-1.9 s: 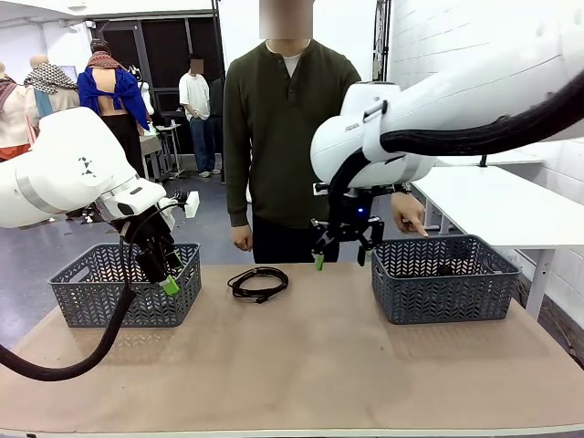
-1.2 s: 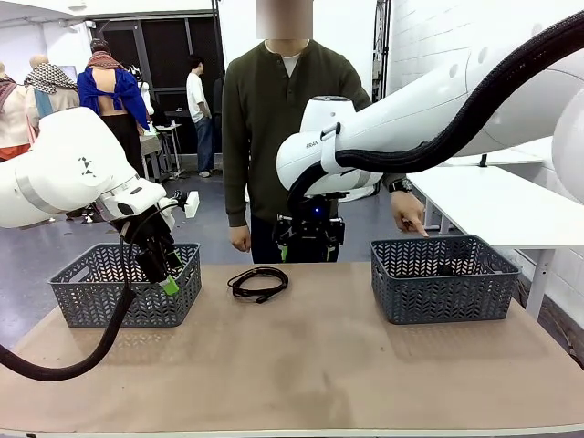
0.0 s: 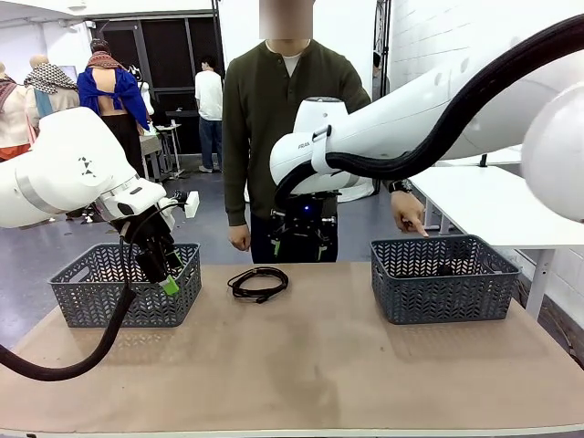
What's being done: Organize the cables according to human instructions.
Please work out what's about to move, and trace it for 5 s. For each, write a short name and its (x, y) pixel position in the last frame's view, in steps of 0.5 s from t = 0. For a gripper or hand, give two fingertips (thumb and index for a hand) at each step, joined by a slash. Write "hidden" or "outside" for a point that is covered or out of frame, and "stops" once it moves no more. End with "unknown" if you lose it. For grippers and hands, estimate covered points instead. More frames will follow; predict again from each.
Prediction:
robot's right gripper: (315, 258)/(278, 252) (305, 265)/(272, 256) (304, 269)/(273, 259) (304, 276)/(276, 265) (303, 275)/(275, 264) (303, 278)/(274, 267) (301, 284)/(274, 272) (303, 291)/(277, 280) (302, 294)/(275, 284) (302, 295)/(276, 285) (302, 296)/(278, 288)

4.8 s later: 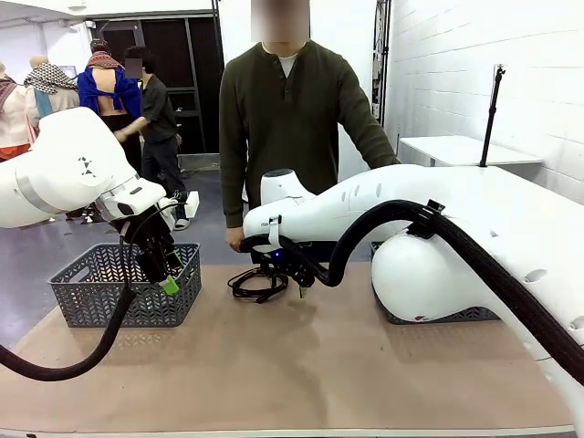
coiled black cable: (259, 284) (264, 285) (267, 287) (268, 287) (271, 270) (288, 248) (300, 245) (302, 244) (320, 225) (353, 218) (375, 214)
hand on the right: outside outside outside outside outside (404, 231)/(424, 235) (376, 237)/(387, 240) (340, 239)/(345, 240) stops
robot's right gripper: (302, 295)/(276, 286) (299, 296)/(283, 291) (294, 294)/(291, 293) (295, 294)/(292, 293) (296, 270)/(292, 268) (319, 246)/(315, 245) (331, 236)/(327, 236) (331, 238)/(327, 237) (348, 220)/(344, 219) (378, 215)/(374, 215) (404, 209)/(400, 209)

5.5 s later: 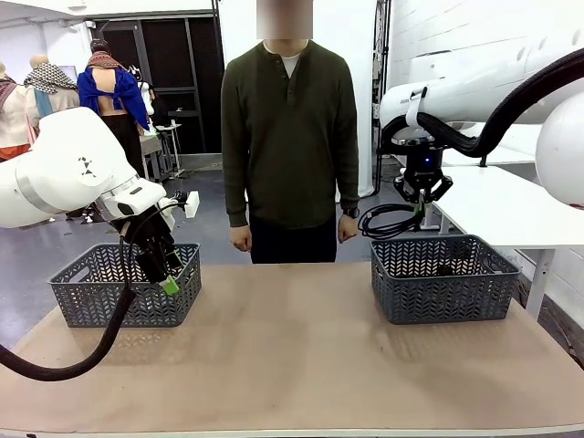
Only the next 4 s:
coiled black cable: (391, 222) (391, 222) (399, 225) (415, 233) (420, 245) (421, 260) (422, 281) stops
hand on the left: (249, 249)/(245, 251) (251, 249)/(247, 251) (252, 248)/(247, 250) (251, 248)/(247, 250) (251, 249)/(247, 251) (252, 250)/(247, 252) (252, 252)/(247, 253) (246, 254)/(242, 255) (239, 255)/(235, 257)
hand on the right: (340, 242)/(345, 241) (342, 243)/(346, 242) (342, 243)/(347, 243) (341, 243)/(346, 244) (342, 244)/(347, 245) (343, 244)/(348, 245) (343, 245)/(348, 247) (339, 247)/(344, 249) (331, 249)/(337, 251)
robot's right gripper: (422, 216)/(418, 216) (422, 216)/(417, 216) (427, 218)/(423, 218) (448, 226)/(444, 226) (448, 238)/(444, 238) (450, 247)/(445, 247) (452, 250)/(442, 250) (462, 239)/(435, 240) (467, 235)/(432, 237)

